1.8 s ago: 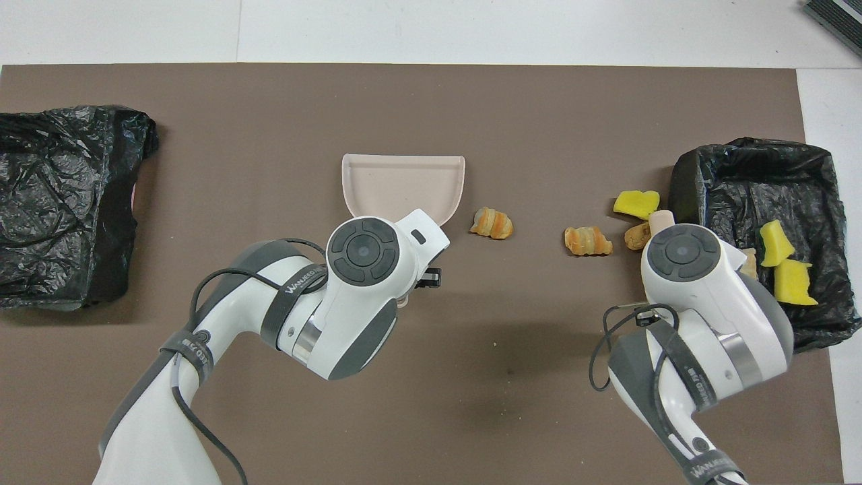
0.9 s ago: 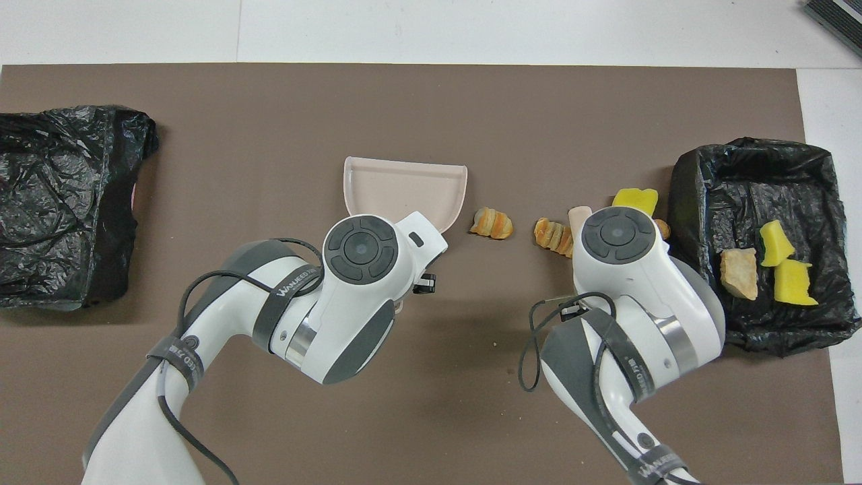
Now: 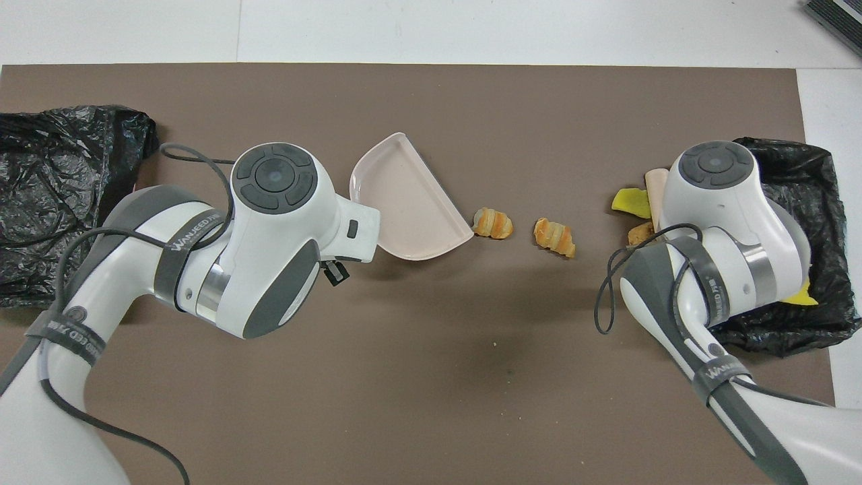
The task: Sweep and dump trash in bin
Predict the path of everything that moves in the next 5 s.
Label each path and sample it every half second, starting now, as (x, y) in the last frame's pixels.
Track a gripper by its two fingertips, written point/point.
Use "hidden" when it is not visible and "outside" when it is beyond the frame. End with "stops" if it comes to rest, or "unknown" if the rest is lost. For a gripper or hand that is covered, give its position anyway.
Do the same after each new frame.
beige dustpan: (399, 207) (393, 228) (391, 229) (397, 231) (402, 232) (404, 236) stops
beige hand brush: (665, 249) (633, 253) (579, 263) (627, 255) (665, 252) (670, 266) (656, 269) (597, 278) (614, 270) (678, 270) (677, 274)
striped croissant: (554, 237) (554, 237) (536, 236) stops
yellow sponge piece: (632, 202) (607, 201) (549, 212) (588, 211) (618, 209) (617, 209) (613, 209) (569, 206) (554, 206) stops
robot's left gripper: (327, 260)/(317, 245) (308, 262)/(302, 245) (304, 254)/(300, 237) (315, 252)/(311, 235) (317, 257)/(314, 240) (321, 260)/(318, 243) (321, 260)/(318, 243) (321, 260)/(318, 243) (321, 260)/(318, 243) (321, 261)/(318, 245) (321, 268)/(317, 251)
robot's right gripper: (686, 279)/(670, 280) (645, 283)/(630, 284) (587, 295)/(573, 296) (655, 282)/(639, 282) (679, 282)/(663, 283) (692, 297)/(676, 298) (665, 301)/(650, 300) (600, 313)/(586, 311) (617, 305)/(602, 303) (684, 298)/(668, 298) (688, 300)/(672, 300)

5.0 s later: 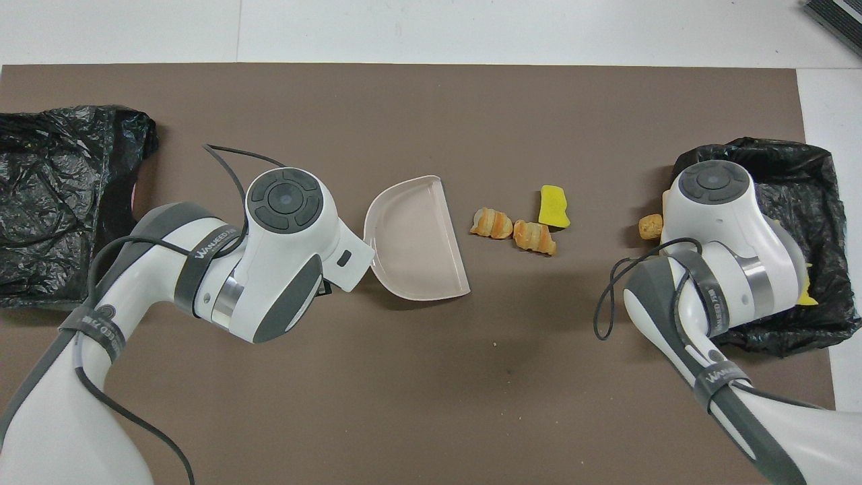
beige dustpan: (405, 243) (405, 245) (408, 243) (408, 243) (408, 245) (410, 244) (413, 245) (400, 254) (394, 259) (388, 259) (384, 267)
beige hand brush: (679, 273) (617, 282) (581, 286) (643, 282) (661, 282) (643, 281) (590, 273) (531, 273) (475, 291) (443, 314) (462, 320)
small striped croissant: (492, 224) (492, 224) (487, 224) (486, 224) (486, 224) (486, 224) (484, 222) (460, 203) (430, 202) (424, 208) (422, 219)
striped croissant: (533, 237) (533, 237) (531, 236) (531, 236) (531, 236) (531, 236) (524, 239) (489, 211) (417, 220) (392, 227) (382, 236)
yellow sponge piece: (554, 206) (554, 206) (548, 205) (547, 205) (547, 205) (547, 205) (546, 208) (514, 204) (449, 225) (416, 240) (411, 252)
brown nugget: (656, 226) hidden hidden (637, 232) (635, 232) (618, 233) (566, 234) (509, 236) (446, 256) (409, 278) (387, 293)
robot's left gripper: (321, 267)/(317, 251) (322, 277)/(318, 260) (325, 274)/(320, 257) (325, 281)/(318, 256) (324, 281)/(319, 261) (325, 278)/(321, 261) (329, 274)/(325, 258) (314, 279)/(311, 262) (308, 282)/(306, 265) (306, 283)/(304, 266) (297, 279)/(297, 262)
robot's right gripper: (689, 300)/(673, 299) (629, 313)/(614, 311) (573, 326)/(558, 324) (658, 306)/(642, 304) (680, 306)/(664, 305) (653, 310)/(638, 309) (594, 306)/(580, 305) (541, 304)/(527, 303) (483, 323)/(469, 323) (447, 352)/(433, 353) (478, 355)/(464, 357)

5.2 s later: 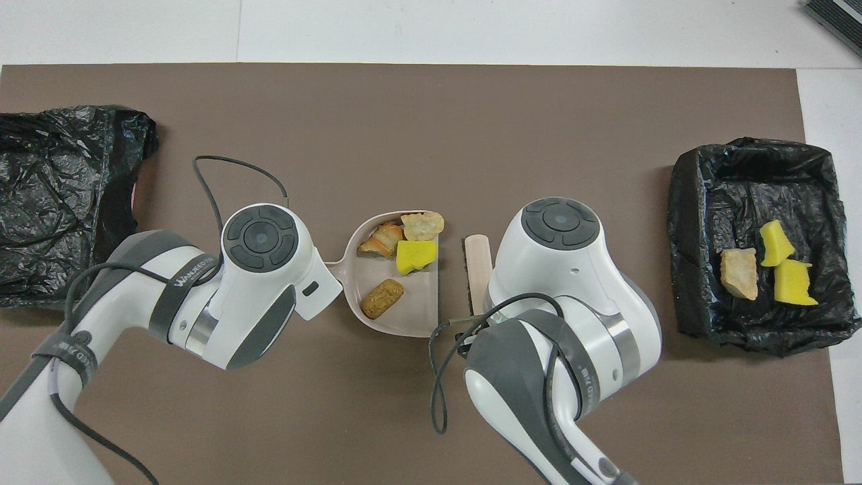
beige dustpan: (382, 272) (358, 260) (274, 239) (161, 222) (49, 218) hidden hidden hidden hidden hidden hidden
beige hand brush: (483, 318) (468, 348) (422, 388) stops
small striped croissant: (422, 225) (399, 212) (318, 186) (201, 162) (96, 155) hidden hidden hidden (47, 254) stops
striped croissant: (381, 240) (358, 227) (274, 203) (159, 188) (51, 181) hidden hidden hidden (56, 150) (57, 143) (57, 143)
yellow sponge piece: (416, 256) (393, 243) (311, 221) (198, 201) (90, 197) hidden hidden hidden (3, 213) (3, 214) hidden
brown nugget: (381, 298) (356, 286) (275, 267) (168, 254) (57, 252) hidden hidden hidden (42, 283) (32, 282) (32, 282)
robot's left gripper: (292, 276)/(293, 259) (264, 262)/(265, 245) (170, 245)/(171, 226) (43, 247)/(41, 227) outside outside outside outside outside outside outside
robot's right gripper: (501, 360)/(486, 362) (499, 388)/(484, 391) (441, 429)/(426, 432) (425, 422)/(408, 424) (444, 404)/(390, 406) (508, 358)/(446, 358) (571, 308)/(506, 317) (638, 264)/(570, 280) (738, 220)/(662, 238) (808, 218)/(727, 219) (840, 229)/(764, 217)

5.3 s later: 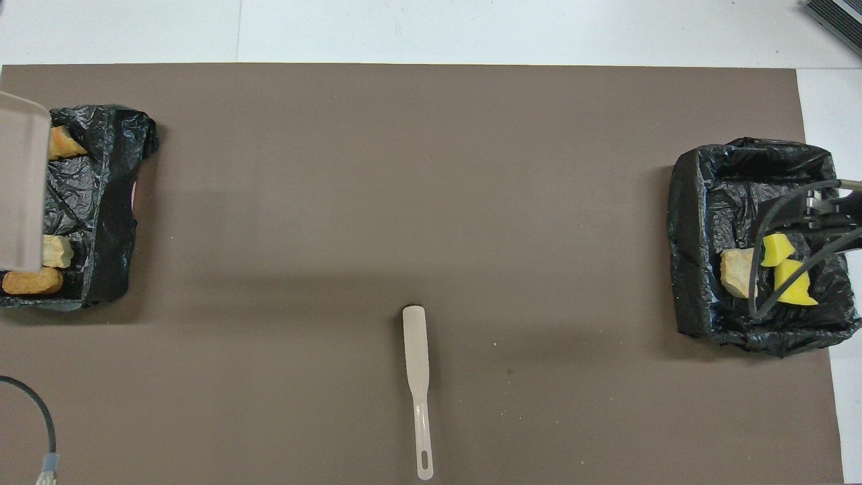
beige dustpan: (5, 182) (97, 169) (178, 159) (239, 152) (297, 150) (346, 147) (369, 150) (383, 148) (388, 155) (400, 165) (404, 176)
robot's left gripper: outside outside (81, 225)/(64, 208) (174, 232)/(156, 221) (265, 239)/(246, 232) (337, 234)/(319, 231) (370, 237)/(352, 236) (388, 226)/(370, 226) (394, 225)/(377, 225) (407, 234)/(390, 234) (409, 244)/(391, 243)

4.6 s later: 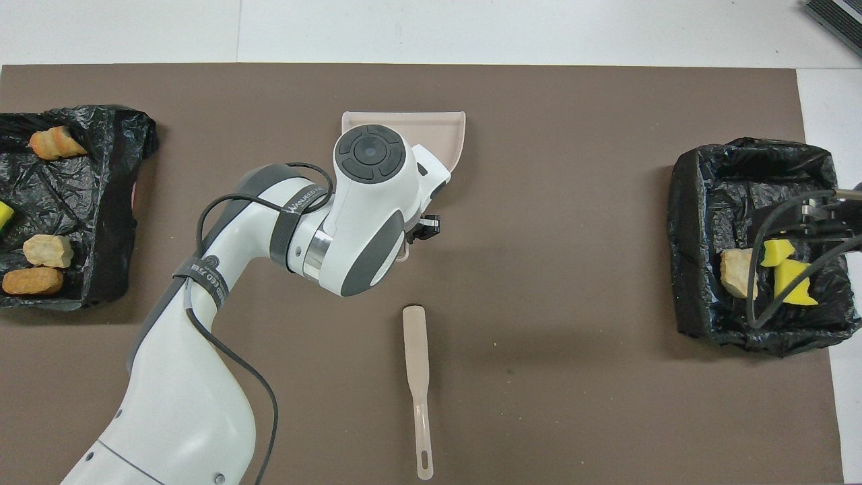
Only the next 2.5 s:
robot's left gripper: (408, 236)/(391, 236) (410, 244)/(390, 244) (412, 223)/(360, 224) (332, 194)/(275, 194) (197, 194)/(129, 186) (76, 197)/outside

